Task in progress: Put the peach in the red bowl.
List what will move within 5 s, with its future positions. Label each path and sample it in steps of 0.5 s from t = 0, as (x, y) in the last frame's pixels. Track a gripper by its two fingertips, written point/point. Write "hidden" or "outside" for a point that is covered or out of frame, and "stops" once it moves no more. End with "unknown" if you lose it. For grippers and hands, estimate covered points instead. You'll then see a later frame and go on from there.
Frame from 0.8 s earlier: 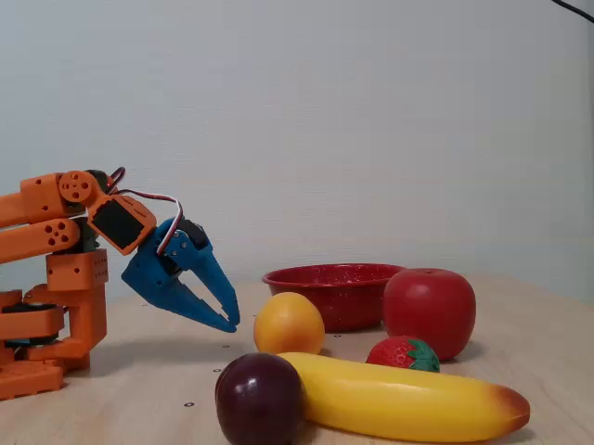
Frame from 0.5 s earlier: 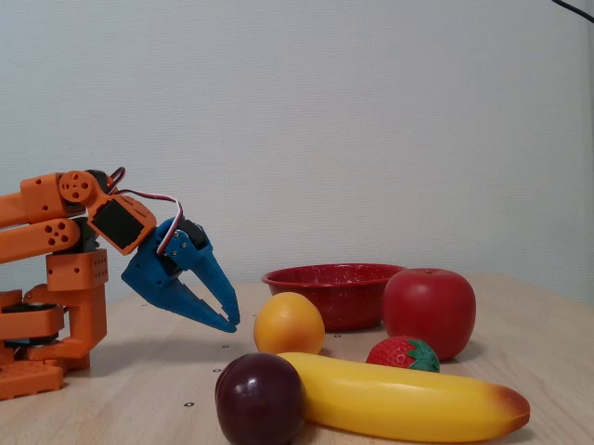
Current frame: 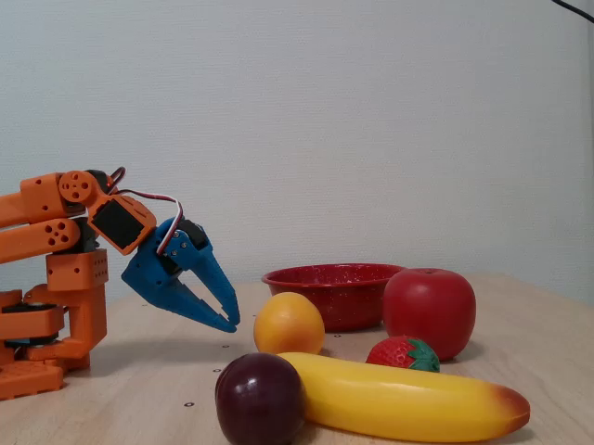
yellow-orange peach: (289, 327) (289, 327) (289, 327) (289, 327) (288, 327) (286, 328) (285, 328) (289, 312) (300, 194) (309, 187) (342, 262)
blue gripper: (234, 330)/(237, 324) (236, 301)/(240, 294) (252, 288)/(261, 282) (245, 307)/(334, 270) (243, 338)/(340, 310) (243, 357)/(342, 337) (247, 356)/(336, 338) (253, 334)/(335, 321) (275, 221)/(342, 189) (290, 212)/(342, 180) (314, 265)/(371, 227)

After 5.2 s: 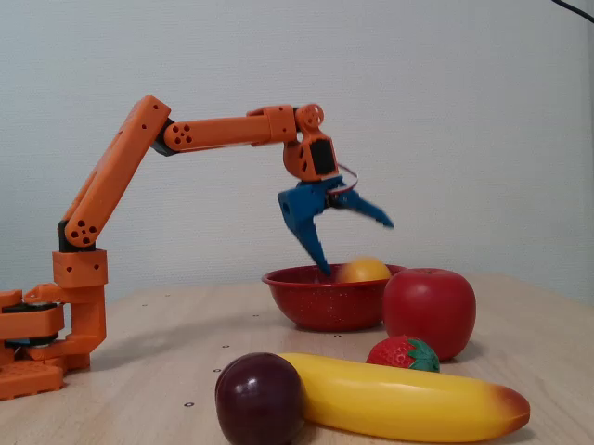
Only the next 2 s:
yellow-orange peach: (363, 283) (329, 287) (309, 290) (322, 293) (317, 293)
blue gripper: (329, 274)/(391, 226) (323, 217)/(349, 195) (284, 212)/(290, 204) (229, 300)/(234, 292) (225, 340)/(229, 332)

